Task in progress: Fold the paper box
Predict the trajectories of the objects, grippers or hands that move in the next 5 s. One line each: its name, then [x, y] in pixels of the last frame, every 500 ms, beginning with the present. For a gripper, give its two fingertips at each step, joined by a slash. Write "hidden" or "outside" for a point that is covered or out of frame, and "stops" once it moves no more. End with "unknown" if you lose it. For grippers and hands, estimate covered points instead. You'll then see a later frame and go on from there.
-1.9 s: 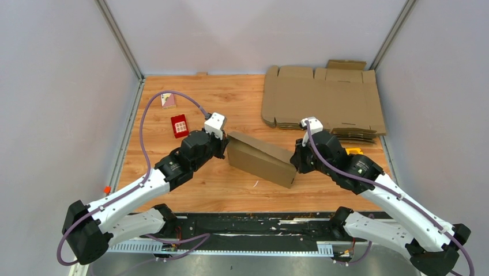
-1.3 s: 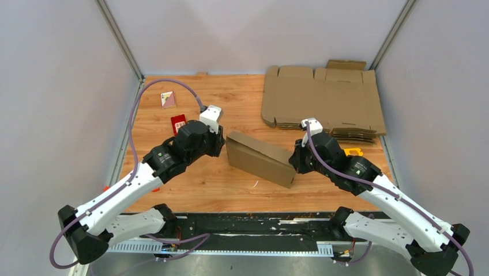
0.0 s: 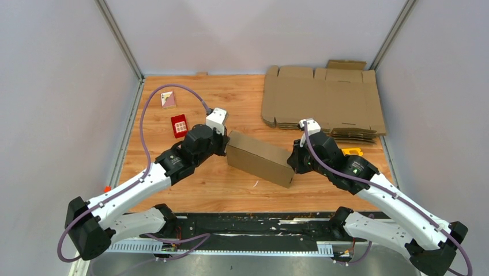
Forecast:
brown cardboard box: [261, 159] [261, 159] [261, 159] [261, 159] [261, 159] [261, 159] [261, 159] [261, 159] [261, 159] [240, 153] [219, 177]
robot's left gripper: [229, 137]/[229, 137] [229, 138]/[229, 138] [229, 138]/[229, 138] [229, 138]/[229, 138] [229, 138]/[229, 138] [229, 138]/[229, 138] [228, 138]/[228, 138] [218, 139]/[225, 142] [207, 143]/[221, 147] [184, 146]/[206, 149] [189, 159]/[209, 155]
robot's right gripper: [288, 162]/[289, 161] [288, 161]/[289, 161] [295, 159]/[296, 159] [296, 165]/[297, 165] [294, 167]/[294, 167] [295, 159]/[296, 159] [292, 160]/[299, 158] [270, 164]/[290, 149] [264, 165]/[279, 150] [238, 154]/[257, 137] [236, 158]/[253, 147]

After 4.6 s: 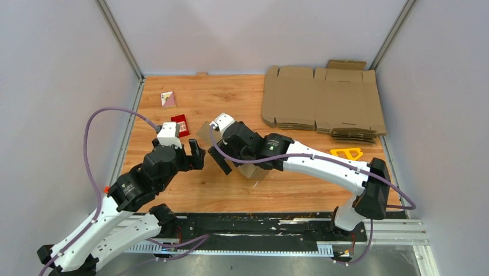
brown cardboard box: [232, 152] [216, 183] [214, 183] [203, 176] [190, 159] [191, 151] [195, 148] [215, 141] [232, 147] stops
red block with white grid: [180, 126] [180, 126] [180, 126] [179, 125] [178, 122] [176, 116] [175, 115] [178, 114] stops
robot's left gripper: [182, 150]/[204, 150] [195, 167]/[214, 160] [226, 179]/[246, 189] [225, 185]/[242, 199] [208, 156]/[227, 160] [190, 152]/[213, 150] [186, 177]/[203, 165] [215, 159]/[216, 158] [207, 154]/[207, 154] [198, 131]/[204, 130] [221, 147]/[241, 154]
robot's right gripper: [222, 162]/[241, 145] [246, 158]/[264, 147] [268, 161]/[289, 153] [280, 154]/[301, 148] [276, 156]/[297, 150] [274, 161]/[294, 155] stops

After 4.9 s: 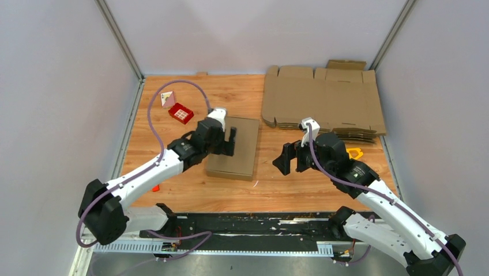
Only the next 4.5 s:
brown cardboard box: [233, 147] [234, 146] [227, 136] [209, 108] [200, 91] [197, 88] [192, 88] stops
red block with white grid: [180, 114] [180, 114] [180, 114] [178, 115] [177, 114] [174, 114] [168, 115] stops
robot's left gripper: [212, 140]/[232, 144] [236, 170]/[253, 183] [232, 159]/[248, 170] [216, 126]/[230, 133] [208, 103]/[220, 112] [183, 105]/[194, 117] [167, 95]/[181, 104] [170, 99]/[188, 105] [190, 121]/[211, 123] [185, 144]/[205, 143]
robot's right gripper: [273, 162]/[292, 154] [279, 159]/[298, 151] [280, 161]/[299, 153] [282, 161]/[302, 152] [283, 161]/[304, 153] [282, 160]/[302, 152] [283, 159]/[303, 151] [282, 158]/[302, 150] [277, 144]/[297, 139] [304, 125]/[324, 133]

